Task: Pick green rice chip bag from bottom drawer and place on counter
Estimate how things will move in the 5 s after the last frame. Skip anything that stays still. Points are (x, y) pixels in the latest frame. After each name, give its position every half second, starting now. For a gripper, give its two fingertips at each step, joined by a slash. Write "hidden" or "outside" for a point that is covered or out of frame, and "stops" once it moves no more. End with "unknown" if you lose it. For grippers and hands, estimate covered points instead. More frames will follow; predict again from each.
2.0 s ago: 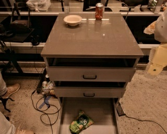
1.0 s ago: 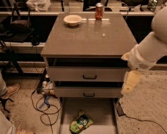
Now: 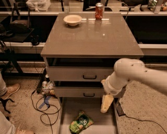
green rice chip bag: (81, 122) (81, 122) (81, 122) (81, 122) (81, 122) (81, 122) (81, 122) (81, 123) (80, 124) (80, 125) (81, 126)
robot gripper: (101, 82)/(103, 112) (97, 90)/(98, 117) (93, 94)/(95, 120) (89, 99)/(91, 124) (87, 103)/(90, 127) (85, 107)/(88, 130) (84, 112)/(87, 133) (82, 116)/(86, 133) (81, 118)/(83, 133) (81, 120)/(82, 131) (82, 121)/(82, 128)

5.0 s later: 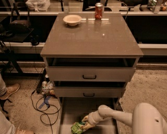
green rice chip bag: (81, 126) (85, 123) (89, 118) (93, 113) (96, 109) (105, 101) (112, 93) (118, 86) (123, 78) (135, 55) (129, 29)
robot gripper: (82, 121)/(82, 128) (87, 118)/(88, 124) (91, 114)/(92, 119) (96, 109)/(95, 115) (100, 105)/(99, 110) (109, 97)/(109, 103) (116, 90)/(117, 97) (123, 83)/(123, 90) (129, 75)/(129, 83) (142, 53)/(141, 62) (138, 26)/(136, 37)

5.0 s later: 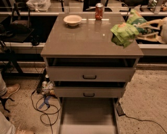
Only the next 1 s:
green rice chip bag: (129, 29) (116, 21) (105, 22)
robot gripper: (138, 26)/(136, 37) (124, 17)/(122, 27) (113, 17)/(111, 25)

